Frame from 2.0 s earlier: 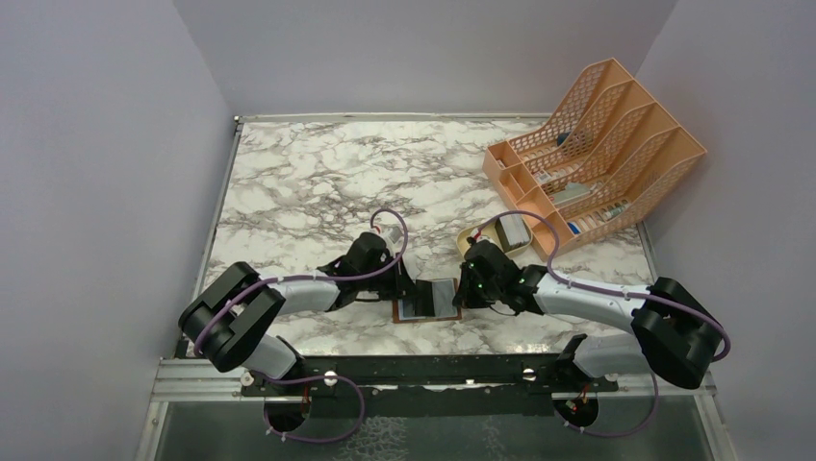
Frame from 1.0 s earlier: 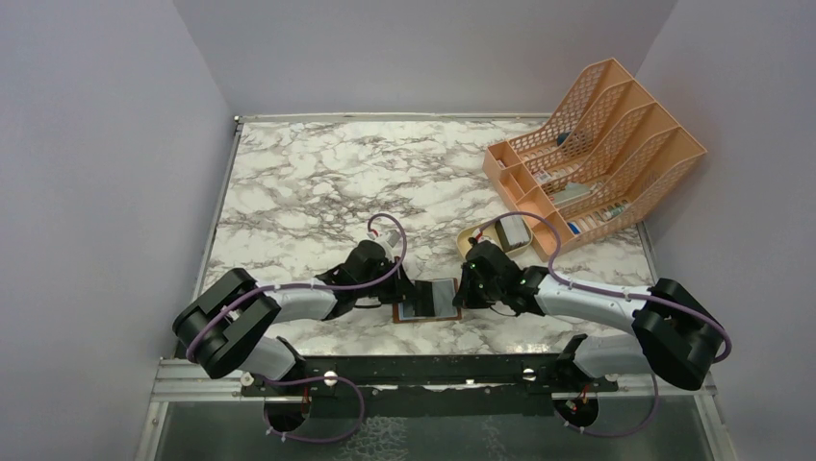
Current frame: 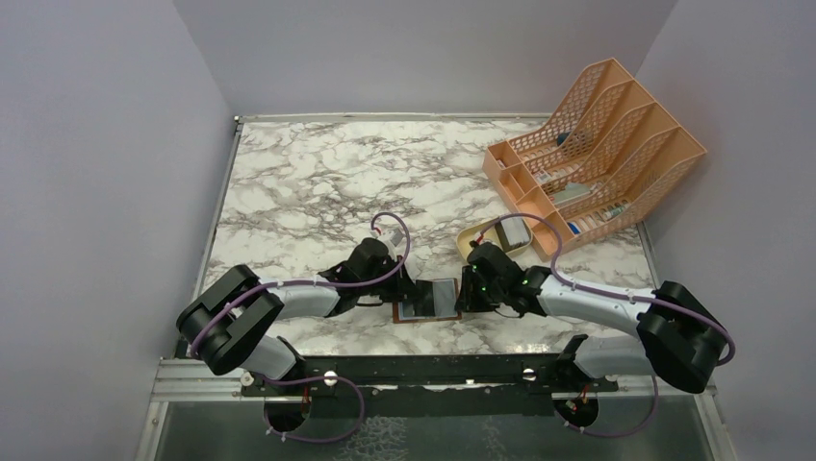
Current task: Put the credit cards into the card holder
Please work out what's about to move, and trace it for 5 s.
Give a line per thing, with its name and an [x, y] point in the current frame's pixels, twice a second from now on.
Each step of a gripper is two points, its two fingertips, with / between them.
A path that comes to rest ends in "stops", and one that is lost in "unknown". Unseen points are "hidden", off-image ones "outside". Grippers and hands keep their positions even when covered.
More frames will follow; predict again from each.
black credit card: [425, 299] [427, 299] [429, 299] [432, 299] [437, 299] [438, 299] [439, 298] [440, 300] stops
robot's left gripper: [420, 293]/[420, 293] [421, 293]/[421, 293] [416, 294]/[427, 292] [412, 295]/[427, 292] [421, 299]/[436, 296] [424, 300]/[439, 297] [427, 299]/[440, 297] [430, 298]/[443, 297] [407, 285]/[425, 282] [389, 289]/[407, 283] [400, 294]/[409, 290]
robot's right gripper: [457, 306]/[463, 306] [457, 306]/[458, 306] [457, 306]/[458, 306] [455, 309]/[456, 309] [455, 309]/[456, 309] [459, 308]/[465, 308] [451, 309]/[455, 309] [447, 314]/[451, 314] [448, 298]/[463, 293] [443, 310]/[462, 299] [438, 311]/[454, 301]

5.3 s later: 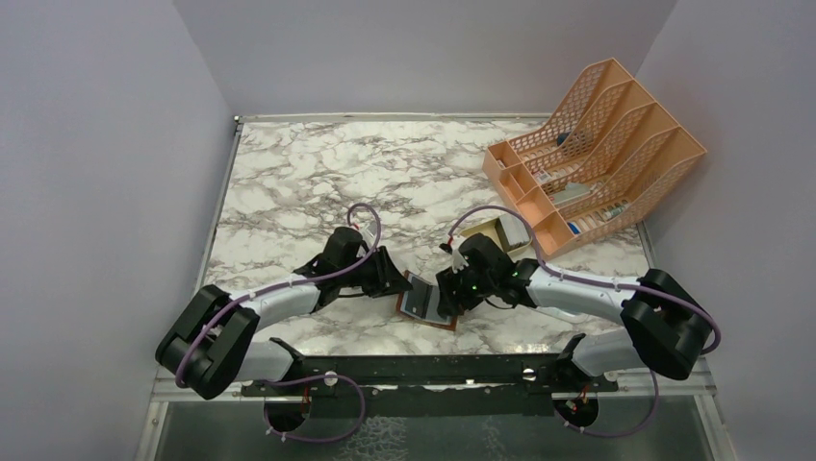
brown leather card holder: [427, 301] [419, 296] [410, 292] [405, 289] [400, 287] [394, 284] [389, 284] [385, 284] [383, 284] [387, 286] [395, 290]
black credit card: [441, 304] [432, 300] [423, 296] [418, 293] [412, 292] [407, 288] [400, 289] [396, 289] [395, 289] hidden hidden
robot's left gripper: [406, 288]/[411, 286] [410, 286]/[410, 286] [389, 275]/[389, 275] [381, 275]/[381, 275] [377, 273]/[377, 273] [368, 272]/[368, 272] [364, 272]/[364, 272] [359, 270]/[359, 270] [357, 271]/[357, 271] [376, 271]/[381, 268] [396, 279]/[399, 277]
robot's right gripper: [439, 310]/[453, 301] [440, 308]/[453, 300] [430, 292]/[439, 280] [433, 302]/[438, 287] [427, 298]/[429, 292] [423, 288]/[424, 287] [417, 289]/[417, 288] [407, 294]/[407, 293] stops

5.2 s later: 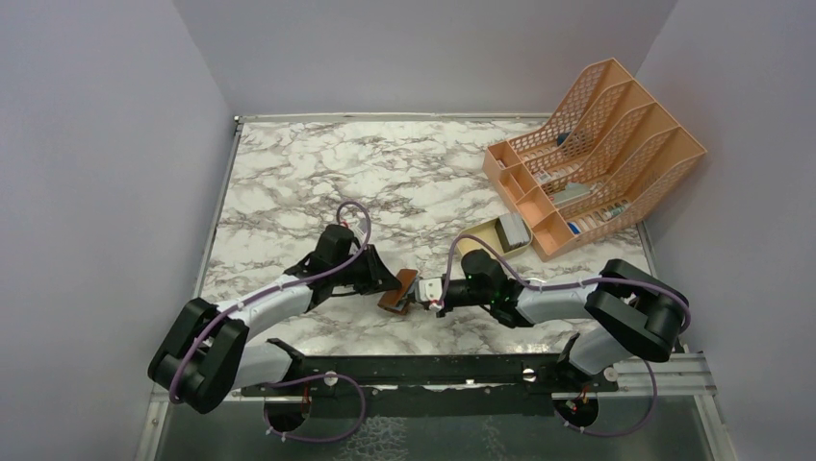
robot's left gripper: [398, 284]/[400, 283] [391, 284]/[393, 284] [388, 285]/[391, 284] [398, 289]/[402, 288] [402, 296]/[405, 295] [403, 295]/[407, 294] [395, 293]/[401, 292] [383, 287]/[397, 285] [377, 293]/[390, 292] [392, 304]/[399, 302] [397, 297]/[406, 294]
robot's right gripper: [407, 298]/[407, 297] [408, 302]/[408, 300] [406, 300]/[406, 298] [408, 301]/[408, 300] [411, 307]/[411, 306] [405, 297]/[406, 286] [418, 295]/[423, 288] [414, 307]/[419, 300] [407, 302]/[412, 296] [411, 298]/[417, 292] [422, 293]/[432, 289]

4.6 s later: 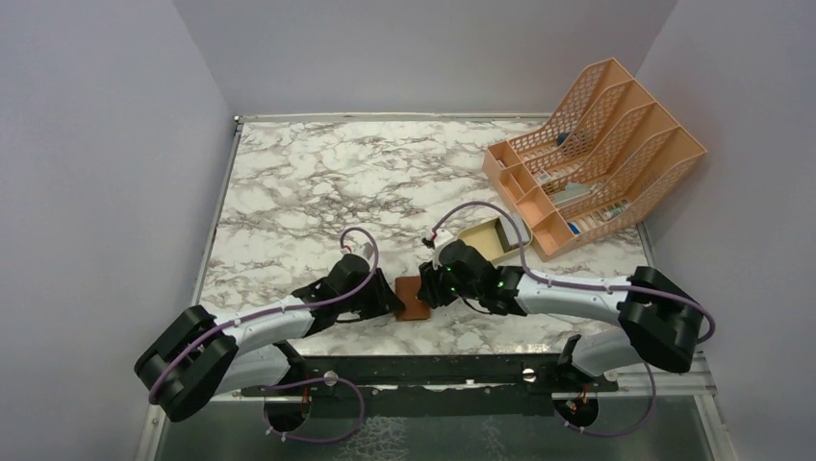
robot's left gripper: [397, 308]/[404, 306] [398, 284]/[406, 282] [397, 293]/[404, 291] [397, 292]/[404, 291] [397, 292]/[405, 291] [398, 291]/[406, 290] stops

